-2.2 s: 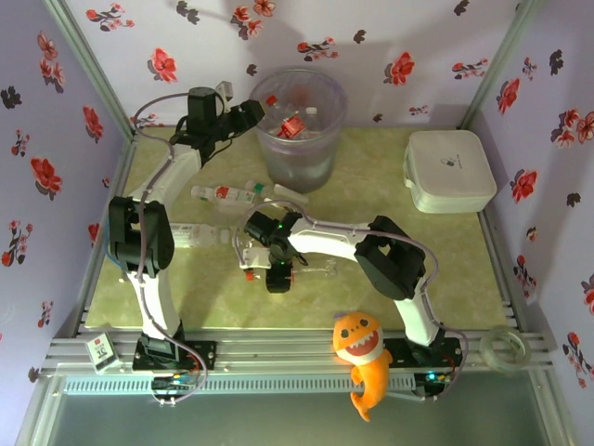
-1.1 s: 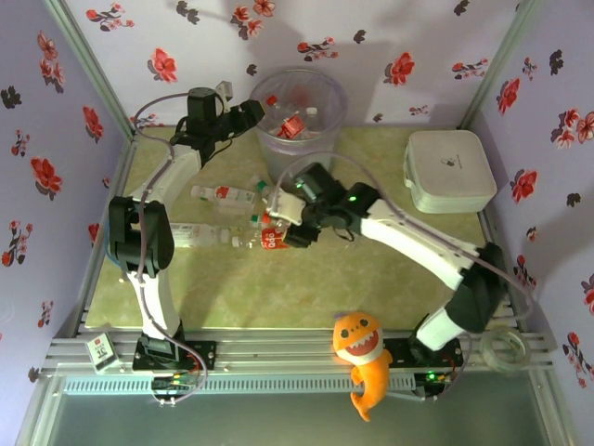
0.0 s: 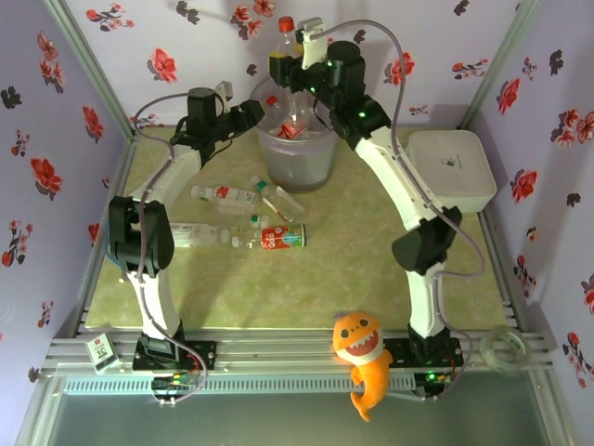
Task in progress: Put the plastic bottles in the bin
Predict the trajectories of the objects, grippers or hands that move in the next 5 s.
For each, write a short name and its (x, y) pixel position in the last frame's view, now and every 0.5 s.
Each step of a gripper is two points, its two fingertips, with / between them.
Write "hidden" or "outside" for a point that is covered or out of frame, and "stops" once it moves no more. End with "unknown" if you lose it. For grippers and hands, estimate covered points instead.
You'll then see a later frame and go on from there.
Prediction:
cola bottle with red cap and label: (293, 80) (286, 91) (287, 114) (291, 123) (293, 125) stops
robot's right gripper: (273, 56)/(293, 48) (266, 70)/(283, 66) (267, 101)/(282, 97) (267, 124)/(291, 115) (270, 111)/(298, 101) (282, 102)/(298, 98) (277, 109)/(289, 105) (277, 111)/(295, 106) (297, 130)/(318, 114) (271, 232)/(278, 208) (260, 253)/(263, 228)

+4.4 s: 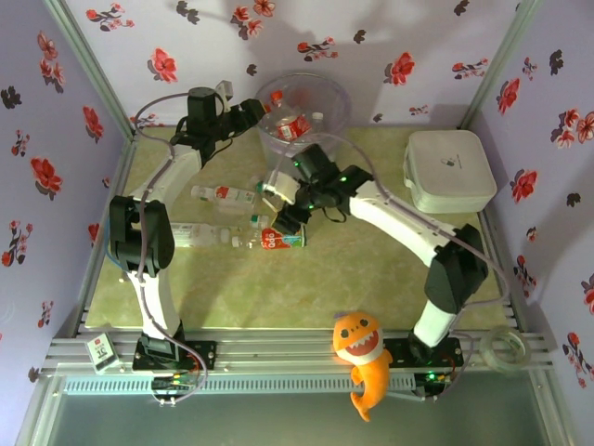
bottle with colourful label: (272, 238) (273, 241) (273, 244) (274, 247) (275, 249) (277, 252) (302, 201) (327, 150) (324, 95) (318, 90) (317, 105)
robot's right gripper: (276, 223)/(284, 200) (263, 253)/(266, 229) (256, 251)/(260, 228) (254, 263)/(257, 241) (257, 266)/(259, 247) (258, 264)/(259, 248) (270, 229)/(273, 210) (299, 153)/(313, 136) (299, 69)/(318, 59) (304, 70)/(322, 65) (305, 88)/(321, 84)

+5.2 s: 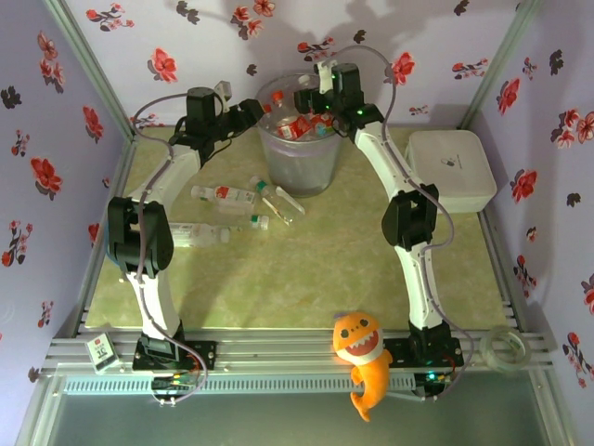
translucent plastic bin: (303, 134) (303, 134) (303, 134) (303, 134) (301, 136) (300, 139) (305, 148) (310, 157) (315, 164) stops
cola bottle with red cap and label: (294, 128) (294, 130) (293, 132) (293, 132) (293, 138) (294, 149) (297, 158) (300, 167) (303, 174) stops
bottle with colourful label: (316, 111) (313, 115) (313, 113) (313, 113) (310, 116) (308, 122) (314, 131) (321, 140) (326, 147) stops
clear bottle with green neck band: (279, 202) (279, 202) (279, 202) (279, 202) (278, 203) (276, 204) (273, 206) (270, 208) stops
cola bottle with red cap and label: (290, 136) (290, 137) (290, 137) (290, 137) (287, 144) (288, 146) (292, 153) (297, 160) (301, 165) stops
robot's left gripper: (249, 119)/(261, 109) (250, 119)/(262, 109) (249, 119)/(262, 109) (247, 117)/(262, 108) (241, 111)/(257, 101) (208, 129)/(225, 119) (206, 166)/(225, 157) (190, 193)/(212, 185) (170, 231)/(197, 217) (171, 251)/(188, 227) (178, 250)/(186, 226)
robot's right gripper: (300, 95)/(325, 89) (298, 96)/(325, 89) (331, 64)/(358, 62) (340, 99)/(358, 104) (339, 107)/(345, 110) (341, 108)/(344, 109) (351, 113)/(354, 114) (368, 137)/(371, 139) (357, 140)/(364, 143) (351, 141)/(363, 148) (350, 143)/(363, 149)

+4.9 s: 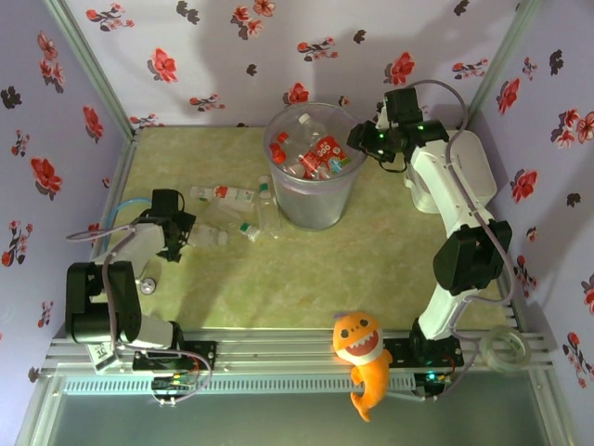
large clear bottle with white label: (189, 234) (187, 237) (182, 225) (188, 149) (258, 89) (299, 103) (303, 114) (303, 119) (302, 120) (303, 127) (303, 128)
cola bottle with red cap and label: (301, 165) (301, 165) (301, 165) (301, 165) (301, 165) (300, 166) (299, 172) (298, 175) (298, 177) (299, 180) (299, 182)
robot's left gripper: (176, 250)/(186, 224) (180, 248)/(186, 230) (173, 241)/(179, 223) (170, 143)/(183, 128) (251, 73)/(271, 67) (289, 88)/(309, 92) (288, 103)/(309, 109) (283, 86)/(311, 93) (299, 87)/(315, 91) (300, 109)/(310, 112) (296, 113)/(313, 119)

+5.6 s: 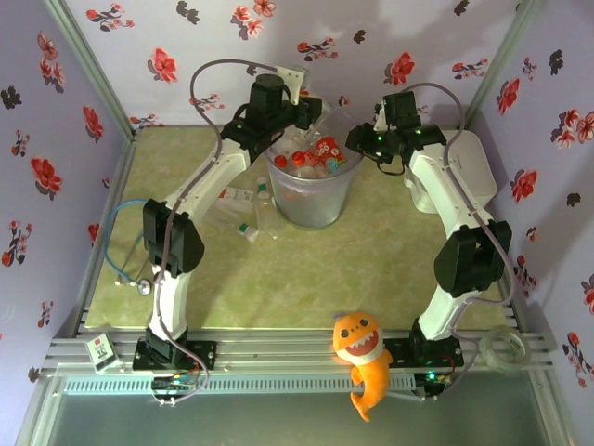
clear bottle with green neck band: (229, 221) (229, 221) (229, 221) (229, 221) (229, 222) (227, 224) (226, 193) (226, 139) (286, 98) (317, 100) (320, 108)
robot's left gripper: (307, 100)/(319, 103) (290, 102)/(311, 105) (188, 128)/(209, 114) (201, 215)/(216, 197) (209, 228)/(224, 209) (212, 232)/(223, 216) (204, 220)/(214, 204) (208, 132)/(219, 116) (269, 76)/(283, 68) (309, 80)/(320, 75) (314, 89)/(326, 84)
robot's right gripper: (349, 144)/(360, 150) (347, 142)/(361, 149) (345, 134)/(363, 142) (345, 133)/(364, 141) (346, 133)/(365, 140) (346, 133)/(364, 141) (346, 133)/(363, 141) (344, 134)/(360, 142) (352, 123)/(370, 131) (342, 103)/(358, 104) (314, 109)/(329, 107)

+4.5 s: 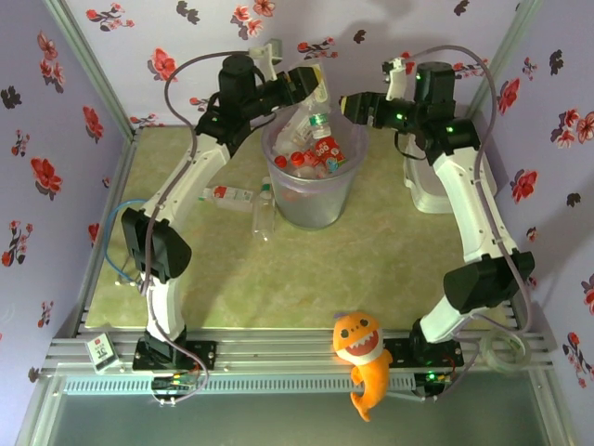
large clear bottle with white label: (301, 125) (301, 125) (301, 127) (300, 128) (300, 125) (299, 125) (292, 128) (283, 127) stops
clear bottle with green neck band: (316, 99) (320, 107) (321, 109) (321, 116) (338, 123) (335, 140) (328, 158) stops
robot's left gripper: (308, 79)/(319, 74) (315, 89)/(326, 84) (310, 92)/(321, 83) (307, 101)/(324, 88) (304, 94)/(322, 81) (253, 95)/(276, 85) (247, 127)/(266, 120) (248, 129)/(267, 123) (239, 129)/(263, 121) (193, 161)/(216, 142) (201, 194)/(218, 171)
robot's right gripper: (344, 104)/(360, 105) (315, 109)/(329, 106) (308, 113)/(325, 109) (306, 121)/(321, 119) (330, 122)/(346, 121) (327, 127)/(349, 122) (329, 113)/(344, 110) (319, 137)/(330, 136) (320, 114)/(341, 112) (339, 131)/(361, 132) (349, 144)/(371, 145)

